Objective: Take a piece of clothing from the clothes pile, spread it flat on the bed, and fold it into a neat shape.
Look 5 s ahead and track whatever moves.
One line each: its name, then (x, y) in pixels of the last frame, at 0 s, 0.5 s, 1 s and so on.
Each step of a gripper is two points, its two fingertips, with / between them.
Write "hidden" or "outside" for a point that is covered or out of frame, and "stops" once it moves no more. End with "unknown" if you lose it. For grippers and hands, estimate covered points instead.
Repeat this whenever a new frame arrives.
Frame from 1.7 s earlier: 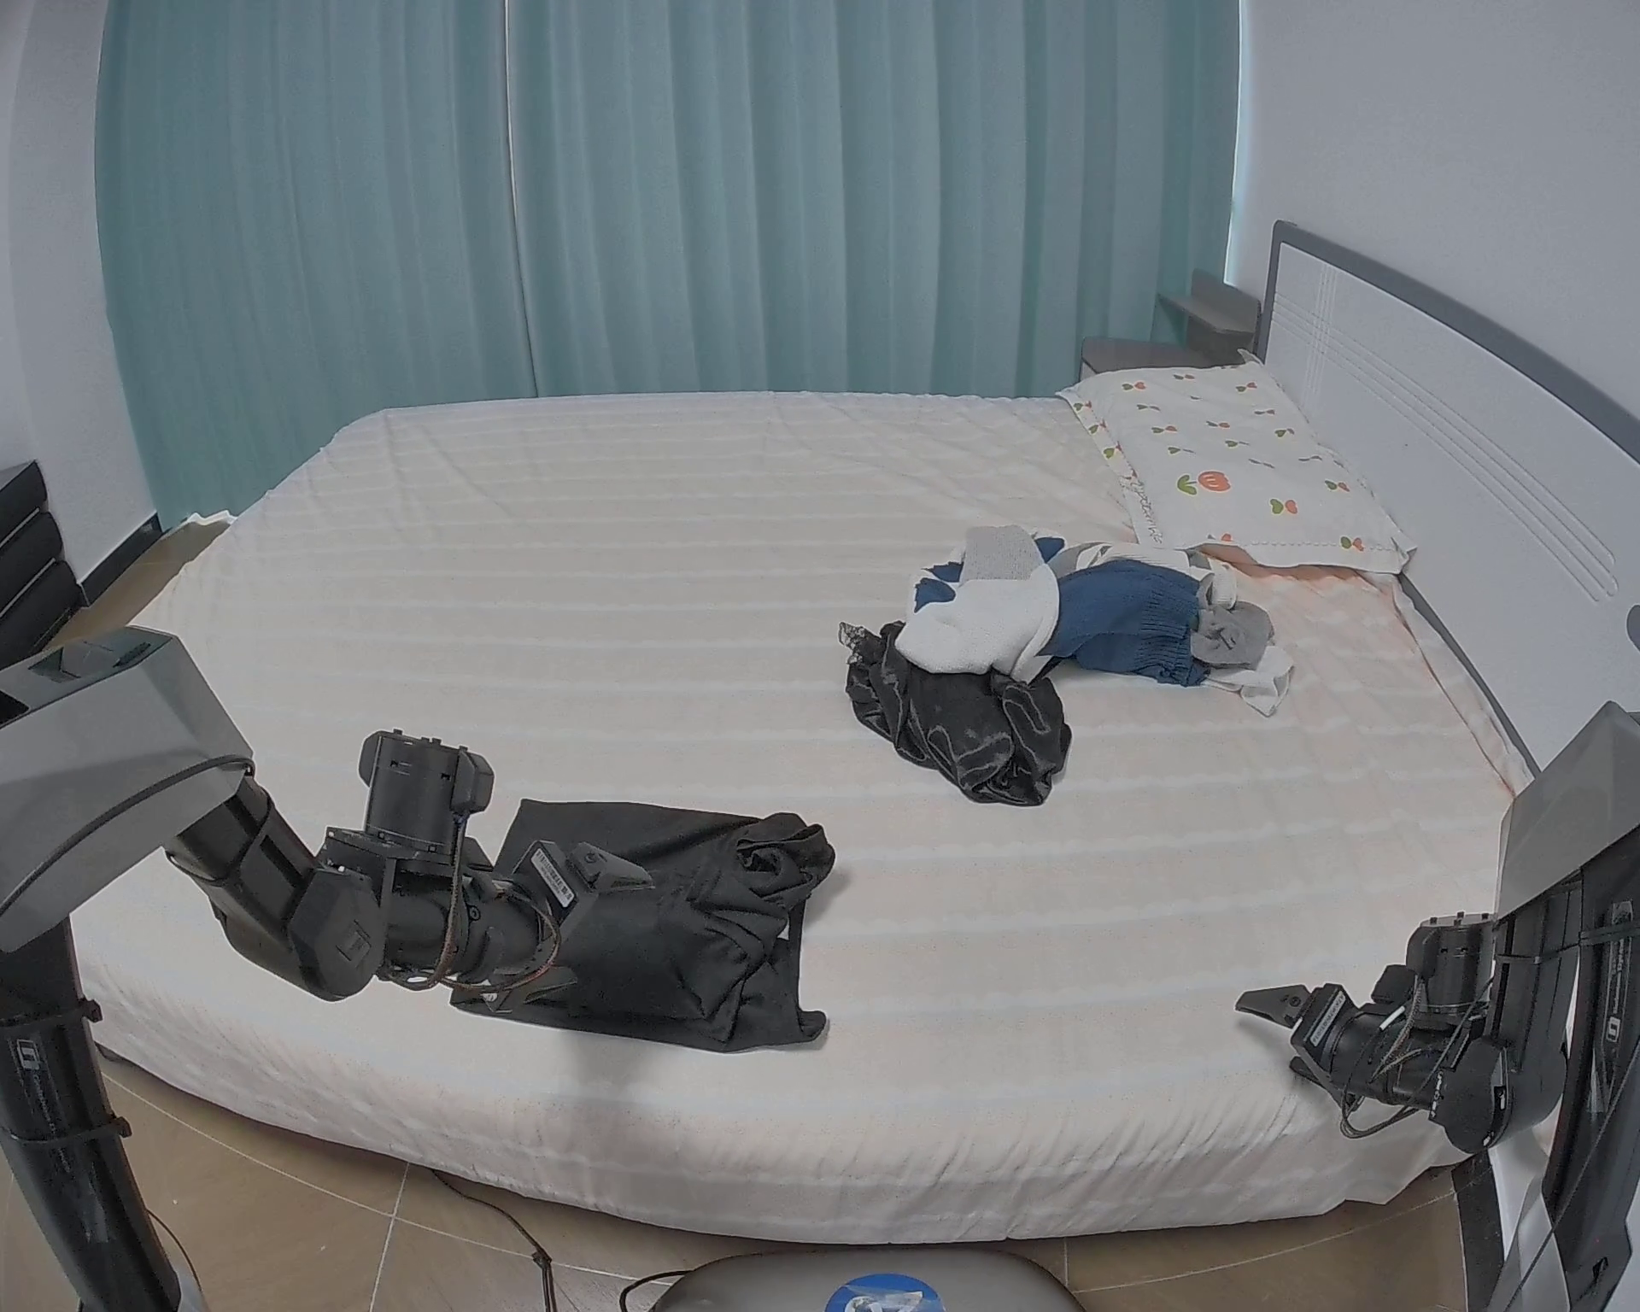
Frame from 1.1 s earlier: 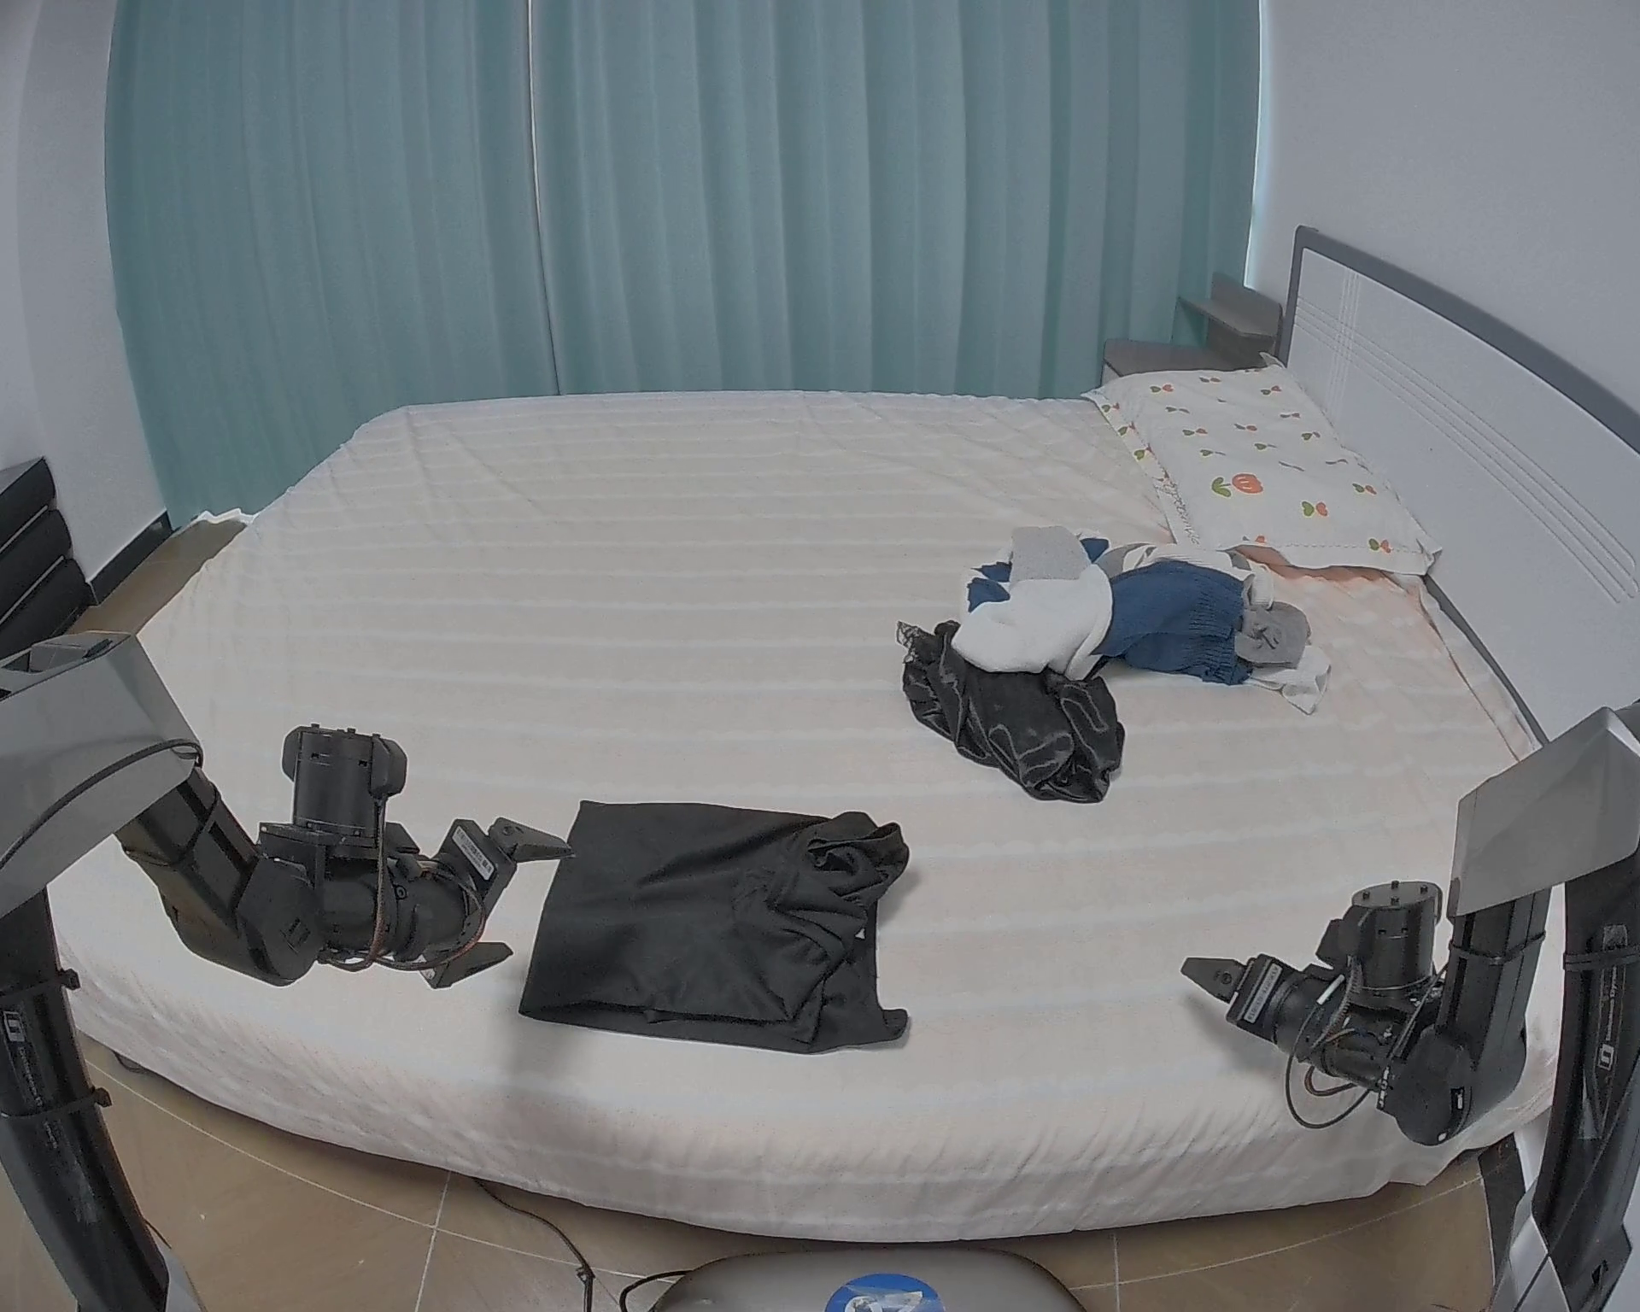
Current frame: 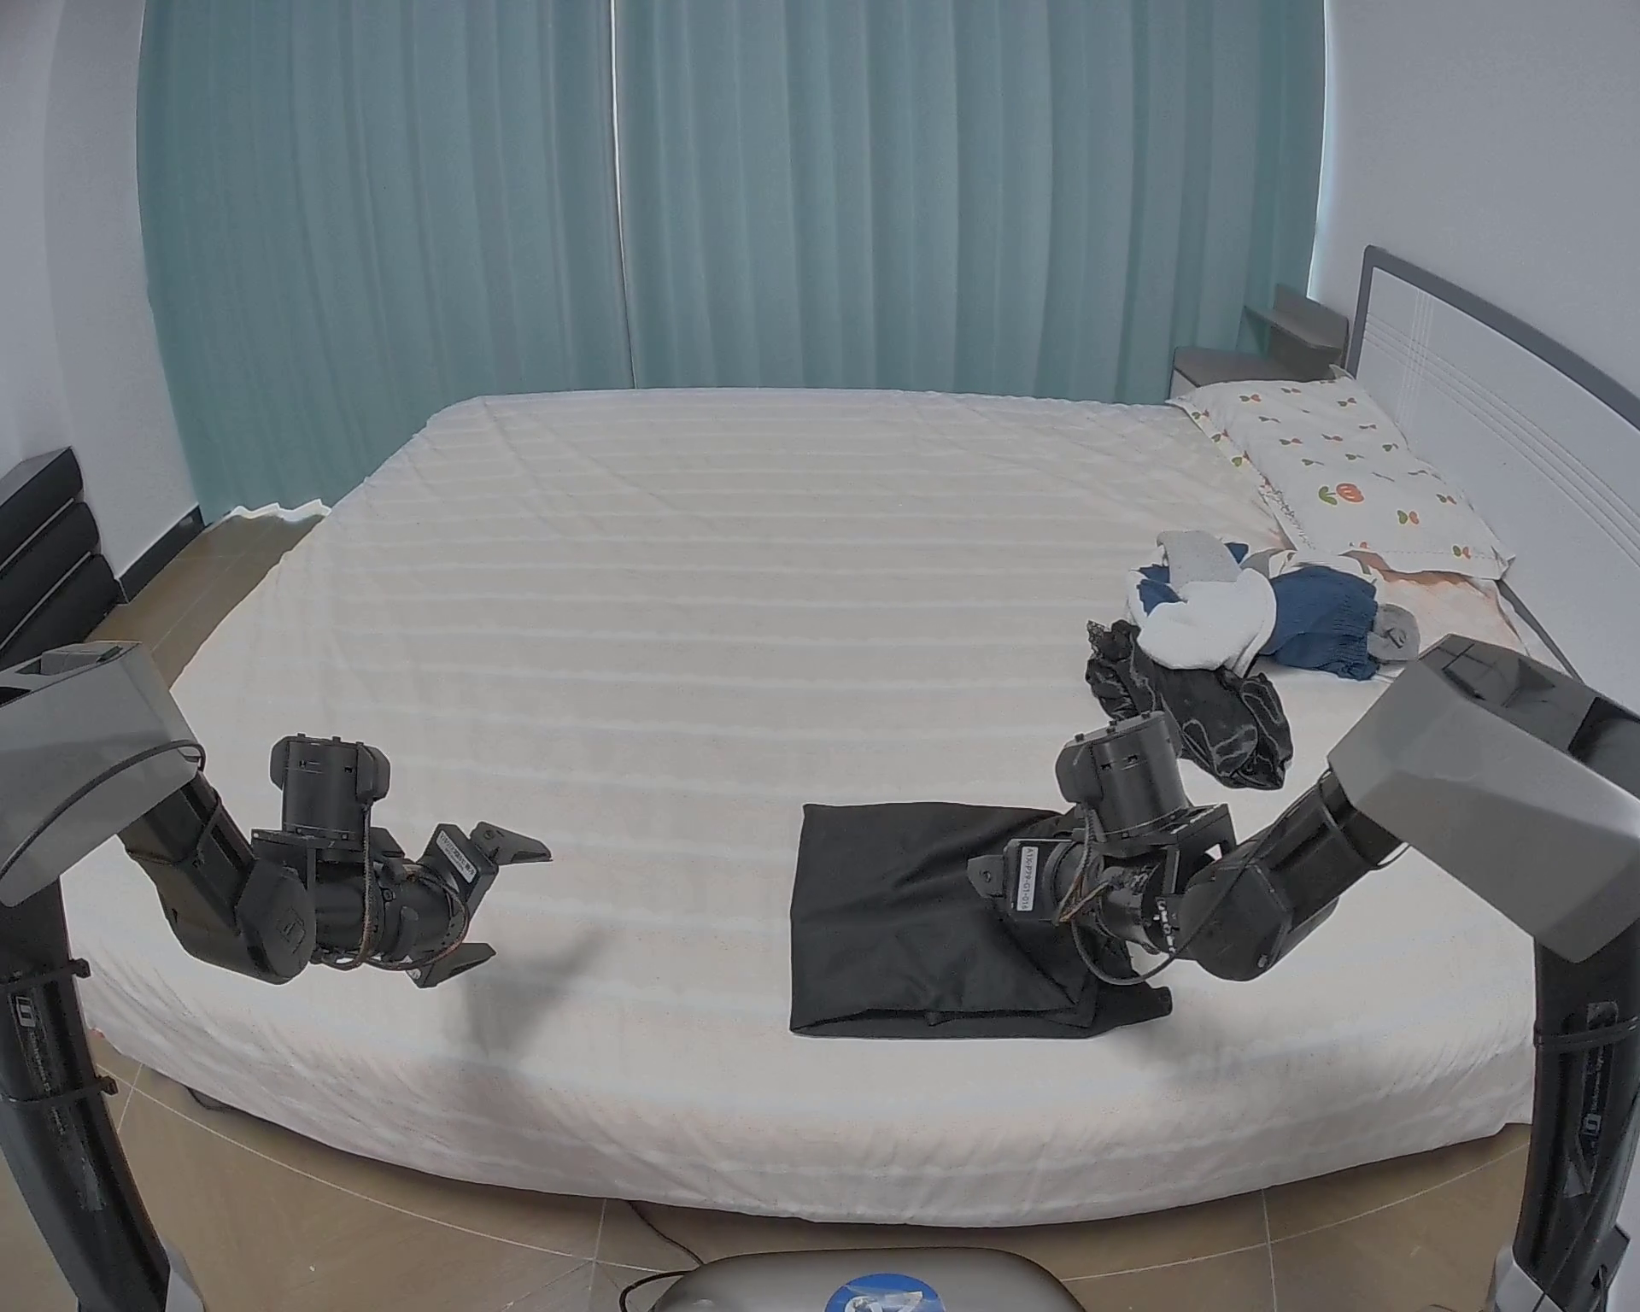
folded black garment: (969, 920) (977, 924) (986, 929) (993, 930) (1000, 930) (1005, 934) (1008, 956) (1011, 969) stops
robot's right gripper: (980, 856)/(1095, 858) (1004, 874)/(1117, 863) (1072, 901)/(1182, 893) (1136, 924)/(1242, 932) (1212, 957)/(1306, 978) (1286, 921)/(1364, 954) (1174, 897)/(1262, 919) (1087, 879)/(1189, 857) (1140, 854)/(1234, 851) (1170, 815)/(1248, 850) (1150, 815)/(1215, 842)

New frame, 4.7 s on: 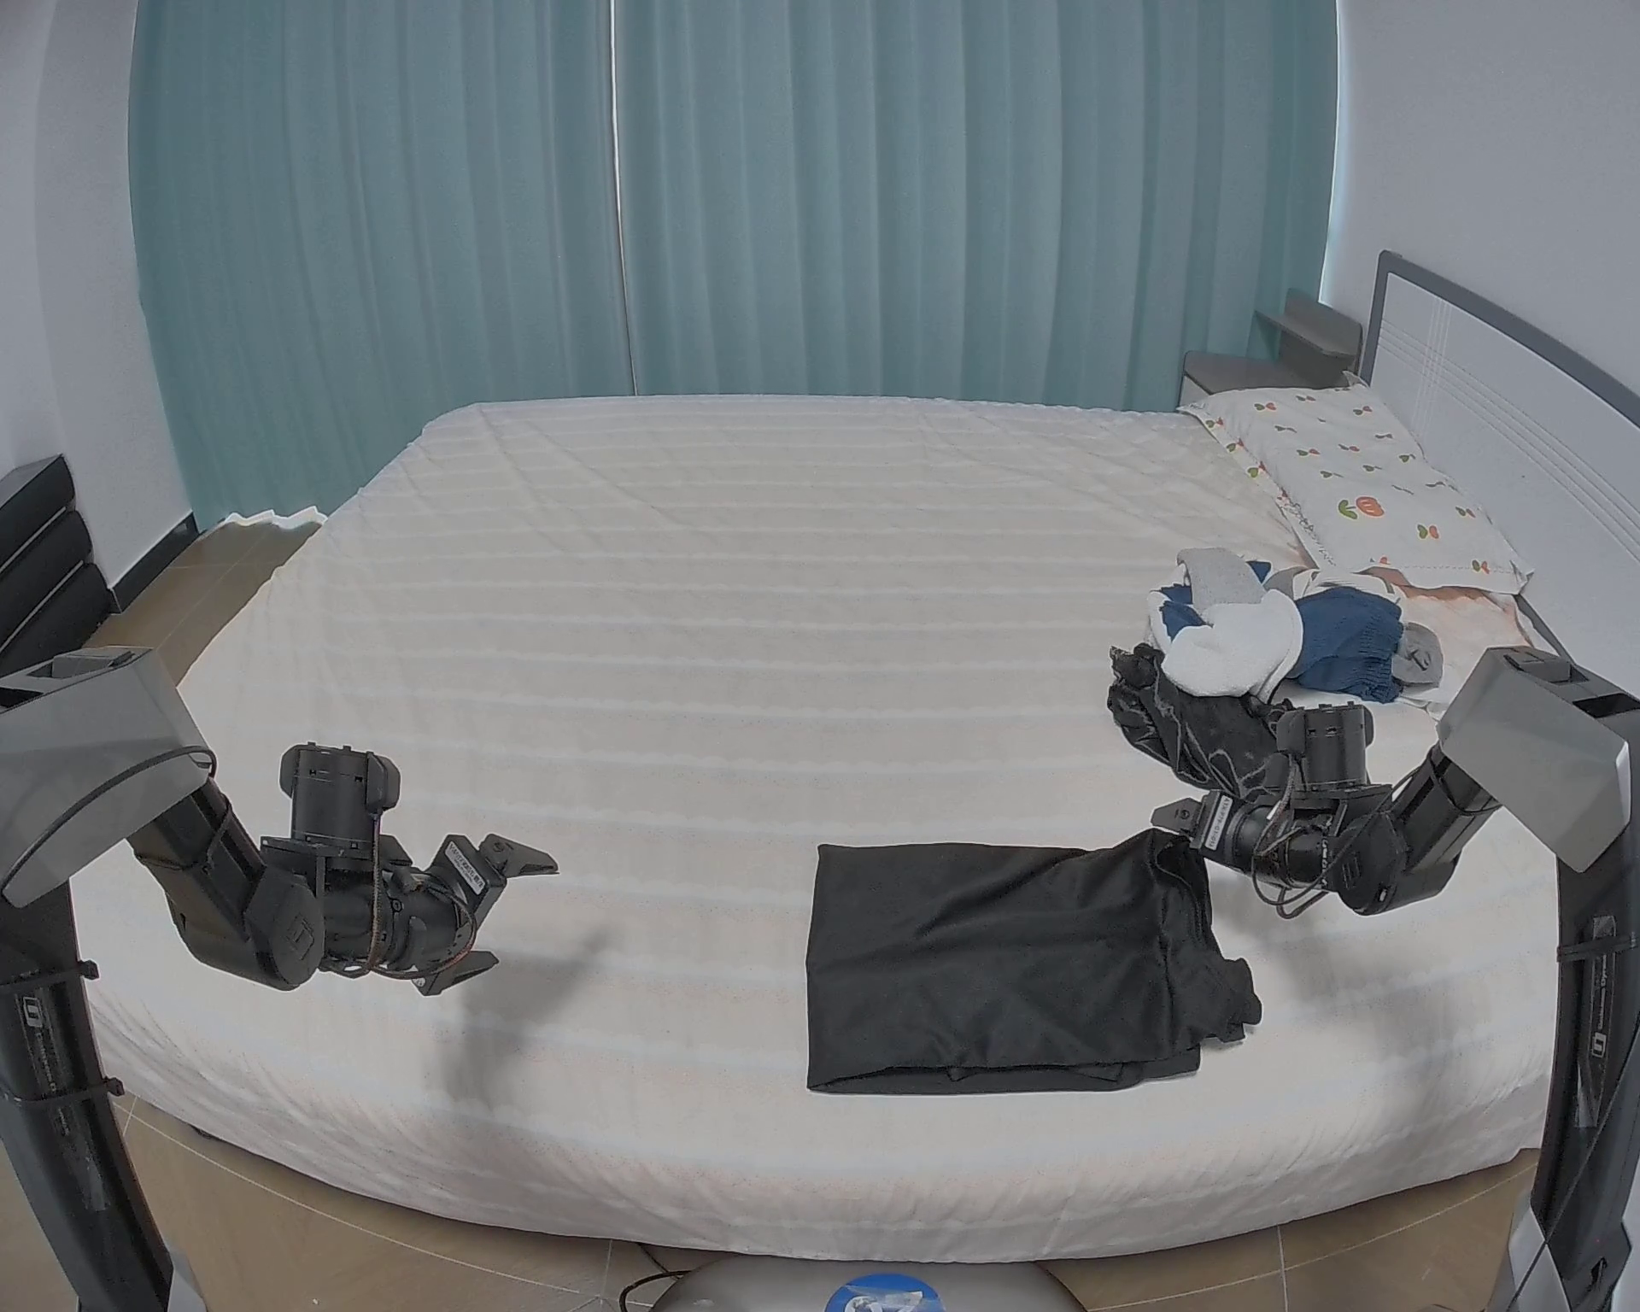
robot's right gripper: (1160, 808)/(1239, 843) (1177, 828)/(1187, 832) (1201, 835)/(1205, 839) (1194, 842)/(1259, 892) (1209, 965)/(1267, 988) (1265, 1022)/(1269, 1024) (1257, 927)/(1318, 961) (1194, 825)/(1255, 871) (1213, 846)/(1216, 849) (1222, 845)/(1233, 858) (1214, 918)/(1274, 960)

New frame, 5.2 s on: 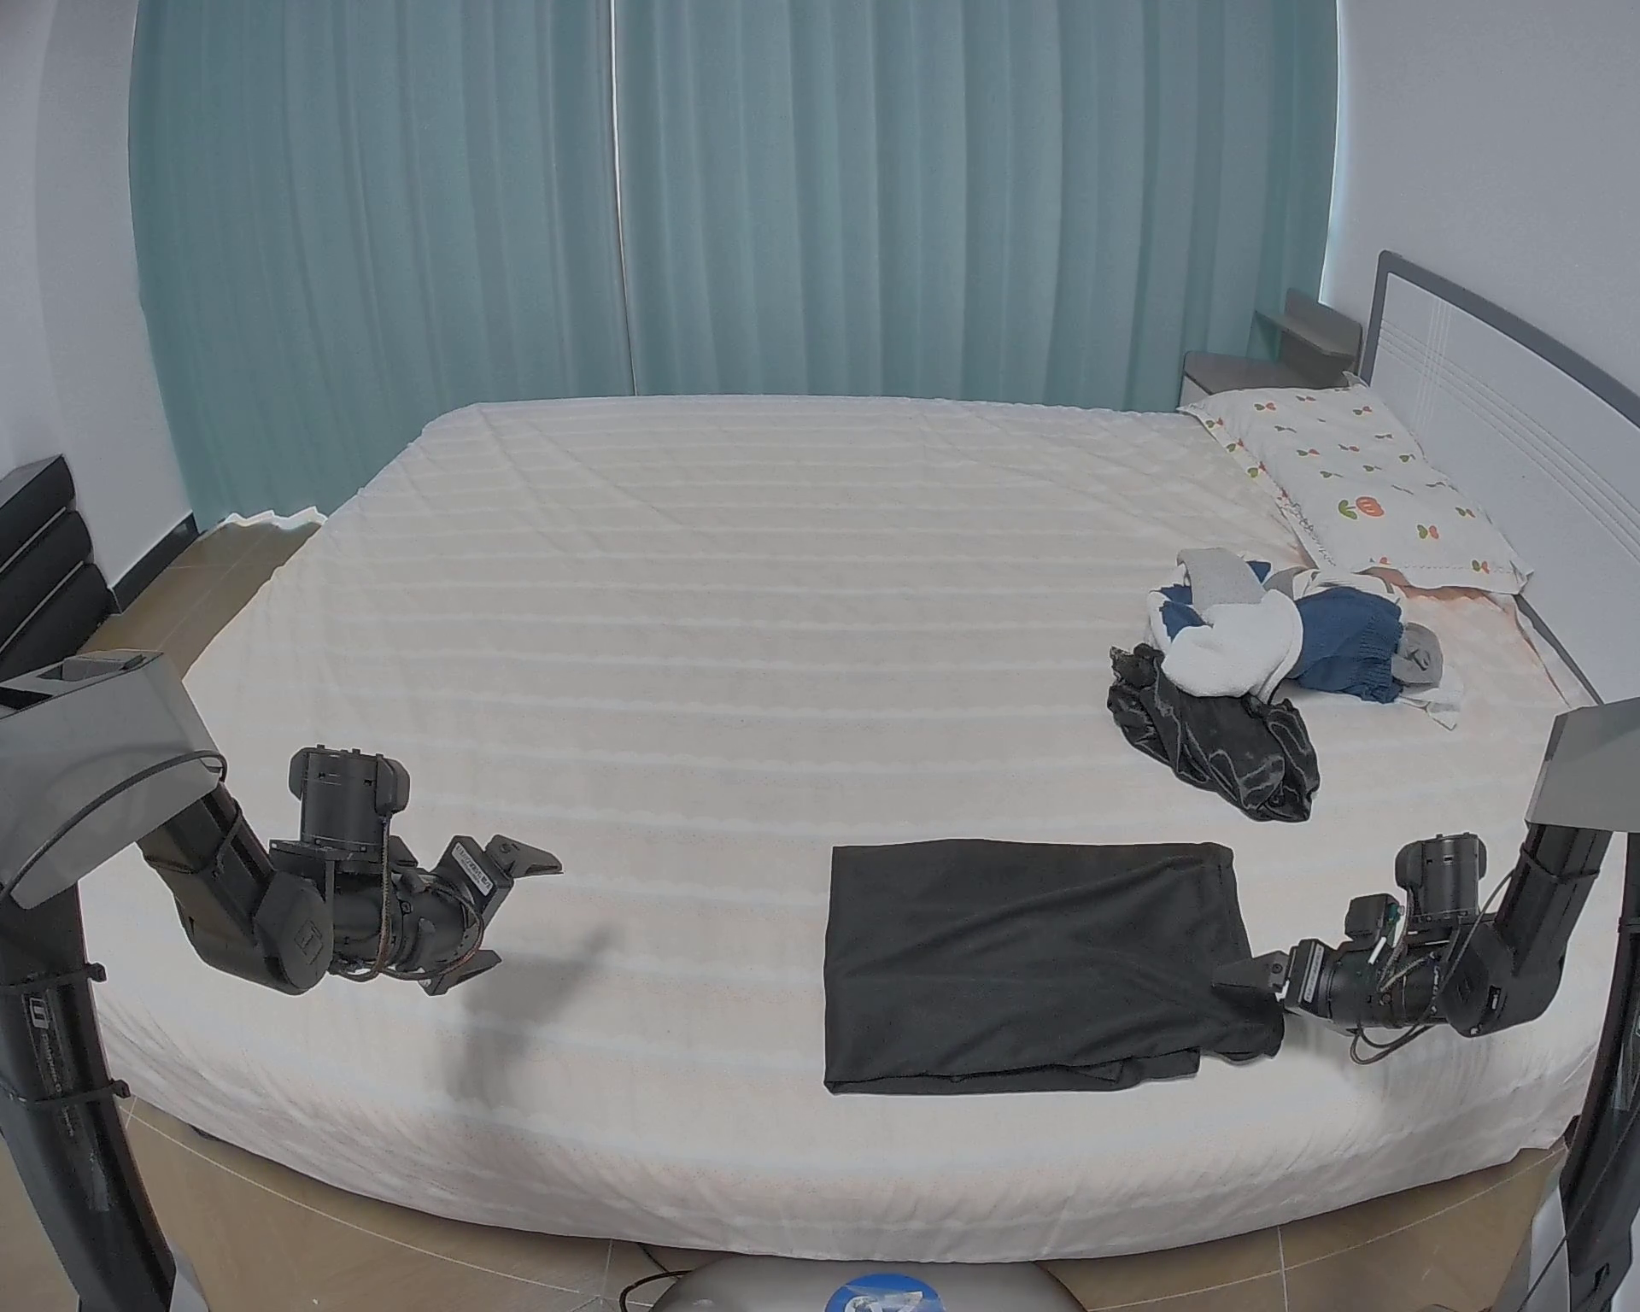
folded black garment: (1043, 966) (1043, 966) (1043, 966) (1040, 946) (1035, 912) (984, 915) (876, 920) (825, 933) stops
robot's left gripper: (501, 953)/(559, 865) (501, 953)/(559, 865) (501, 953)/(559, 865) (501, 954)/(559, 865) (501, 951)/(558, 862) (505, 946)/(563, 857) (513, 944)/(572, 855) (556, 903)/(636, 845) (590, 926)/(673, 884) (596, 926)/(679, 884) (628, 905)/(633, 901)
robot's right gripper: (1223, 967)/(1284, 997) (1275, 1019)/(1278, 1020) (1265, 1003)/(1319, 1029) (1272, 879)/(1307, 937) (1256, 923)/(1288, 989) (1254, 931)/(1286, 996) (1254, 931)/(1286, 996) (1253, 935)/(1286, 1000) stops

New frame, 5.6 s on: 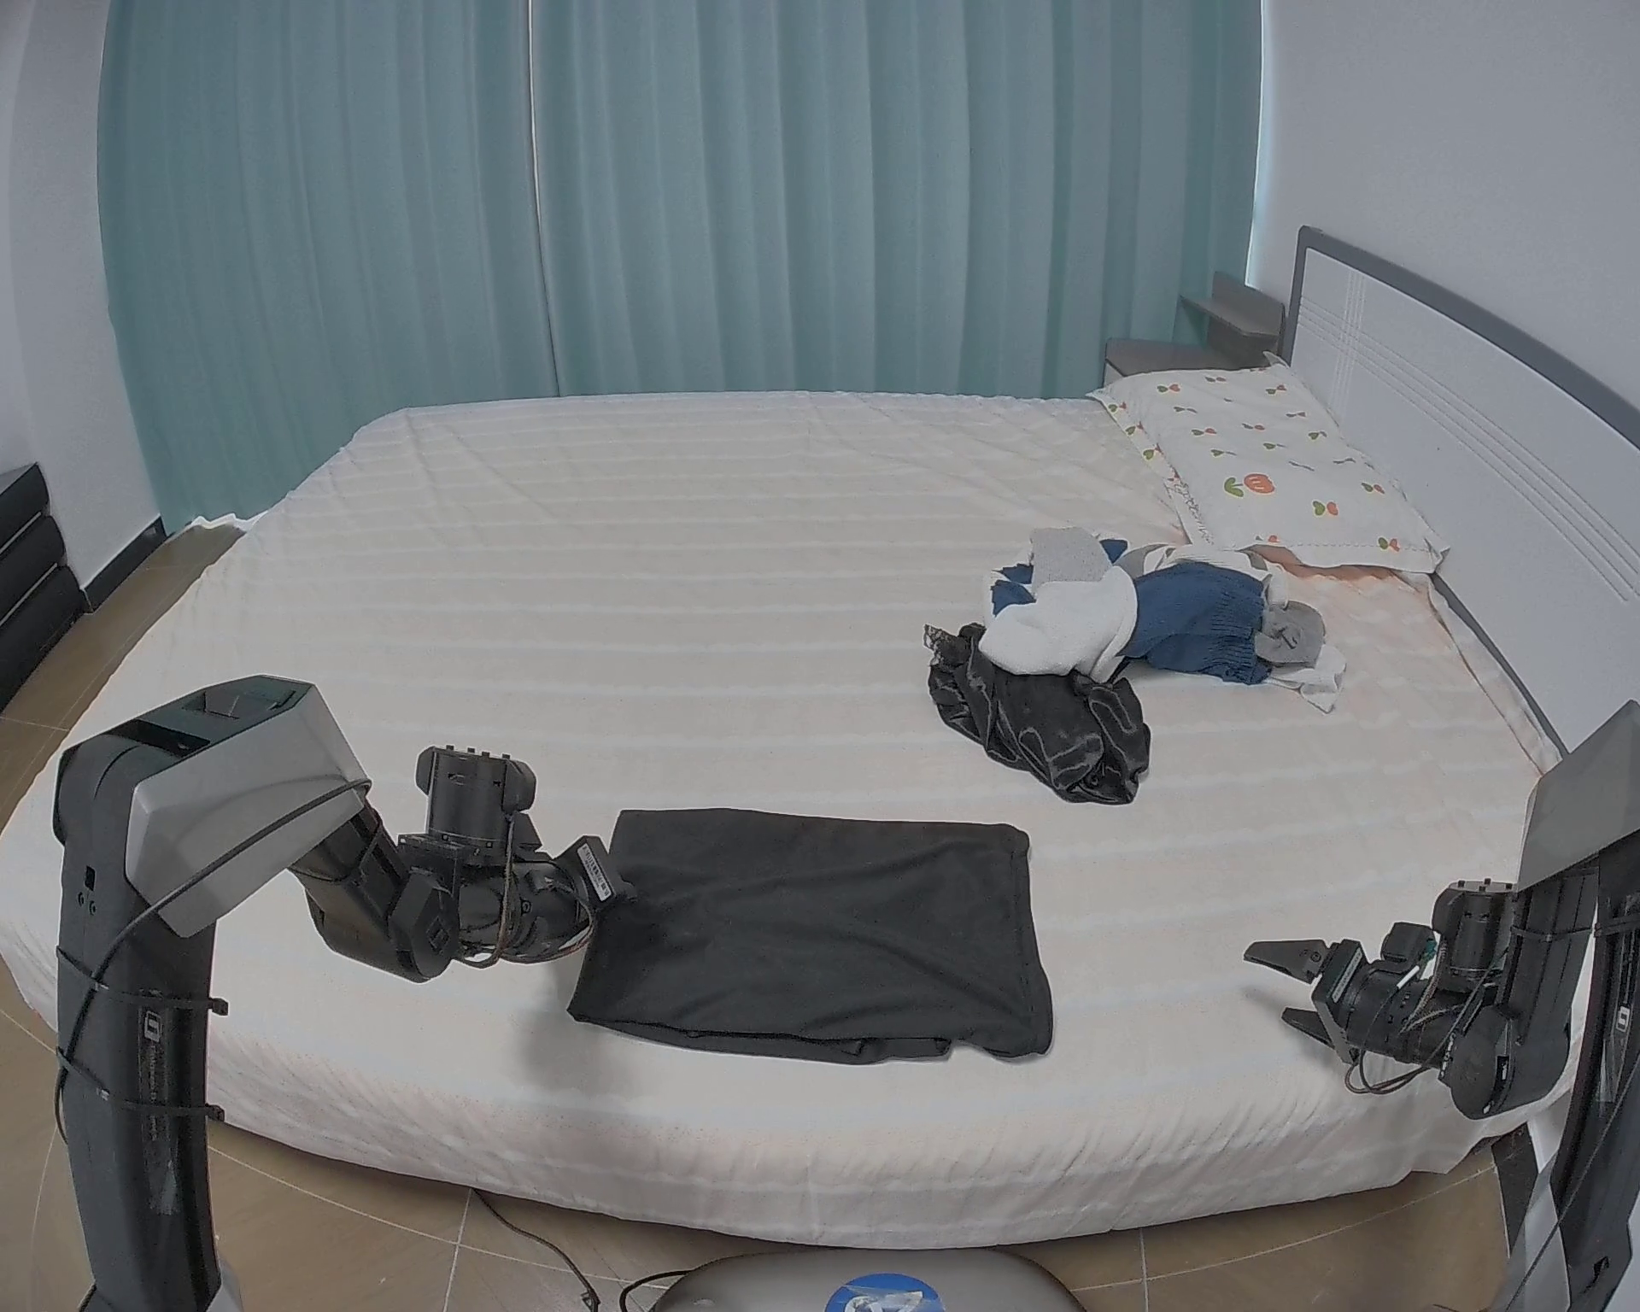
folded black garment: (812, 935) (812, 938) (812, 938) (814, 939) (813, 944) (812, 950) (819, 959) (854, 973) (881, 987) (881, 1002) (880, 1001)
robot's left gripper: (623, 894)/(628, 890) (606, 895)/(611, 892) (600, 897)/(605, 893) (601, 899)/(606, 895) (598, 912)/(603, 908) (575, 939)/(619, 908) (520, 923)/(597, 861) (511, 913)/(586, 848) (535, 905)/(612, 839) (624, 889)/(708, 832) (672, 901)/(759, 852)

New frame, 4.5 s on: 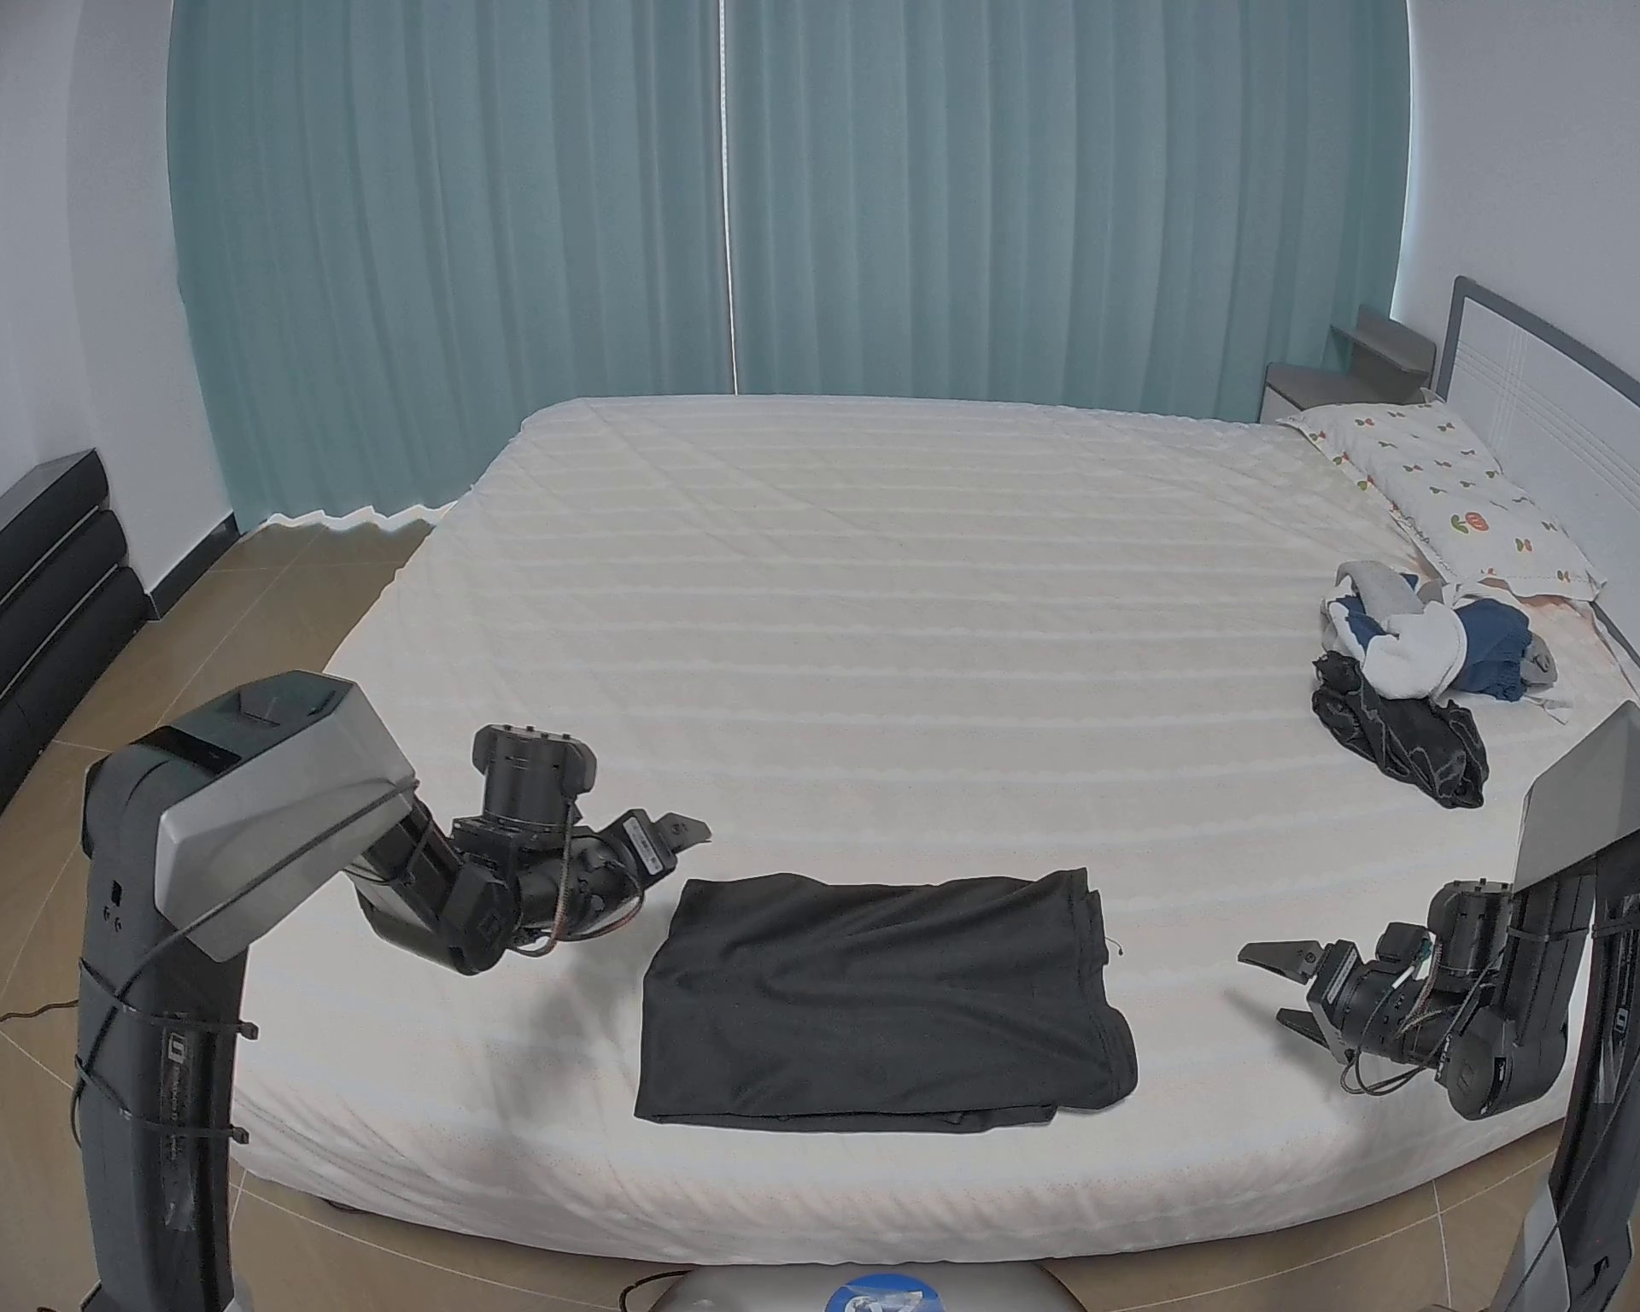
robot's left gripper: (624, 889)/(708, 832) (672, 901)/(759, 852) (688, 864)/(693, 860) (670, 861)/(675, 858) (664, 862)/(669, 859) (665, 866)/(670, 862) (658, 873)/(680, 858) (620, 893)/(697, 830) stops
robot's right gripper: (1249, 944)/(1285, 1005) (1248, 946)/(1285, 1005) (1248, 947)/(1285, 1007) (1196, 964)/(1245, 1011) (1064, 1000)/(1135, 1028) (1107, 1042)/(1111, 1043) (1100, 1049)/(1121, 1054) (1091, 930)/(1161, 962) (1040, 833)/(1112, 871) (1046, 841)/(1072, 855) (1069, 841)/(1072, 843)

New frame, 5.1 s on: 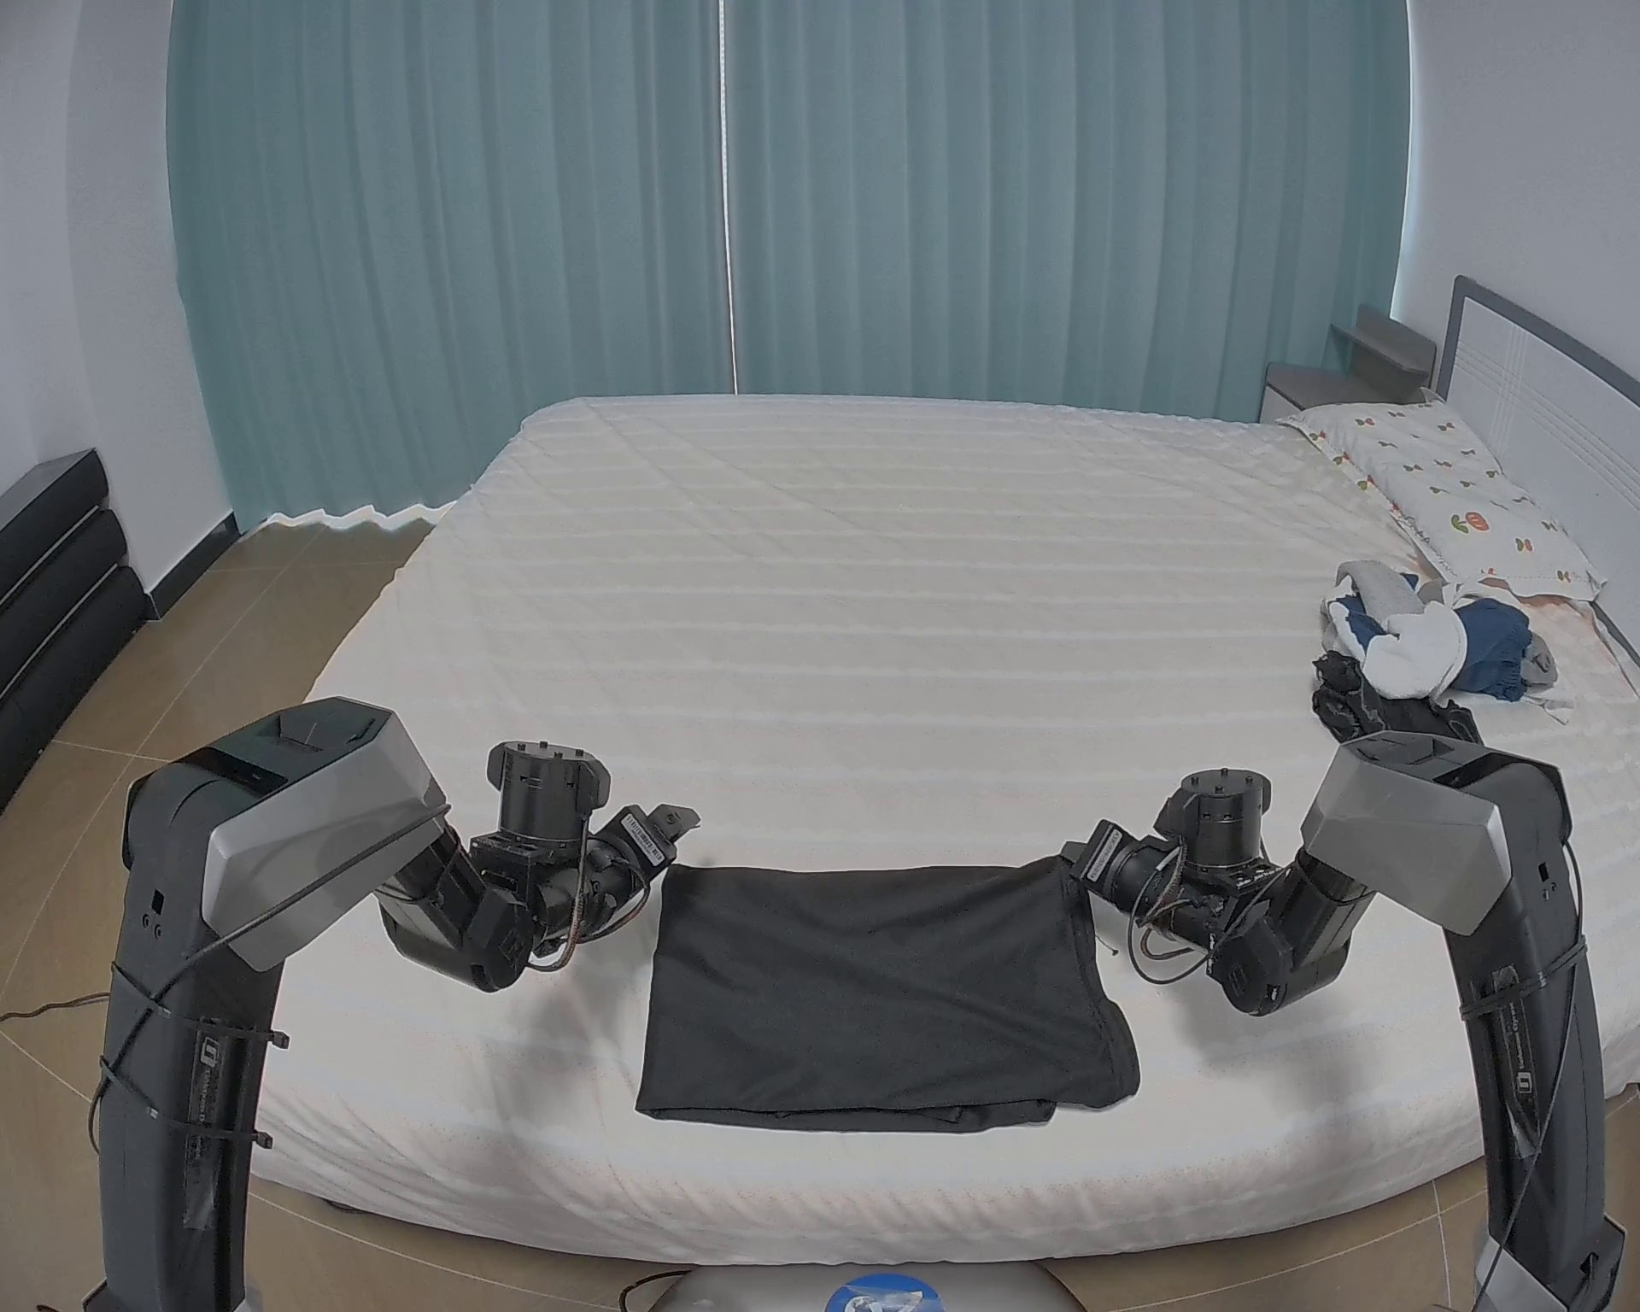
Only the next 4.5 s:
robot's left gripper: (620, 885)/(694, 819) (621, 883)/(695, 817) (623, 878)/(697, 811) (664, 868)/(744, 813) (701, 853)/(705, 850) (688, 847)/(693, 844) (678, 855)/(699, 840) (614, 850)/(689, 787) (506, 773)/(593, 708) (335, 721)/(429, 647)
robot's right gripper: (1071, 839)/(1074, 841) (1089, 830)/(1093, 833) (1064, 811)/(1123, 856) (1061, 818)/(1125, 867) (1062, 828)/(1127, 876) (1064, 828)/(1129, 876) (1066, 829)/(1131, 878) (1127, 841)/(1191, 892) (1254, 833)/(1316, 882) (1395, 807)/(1455, 841)

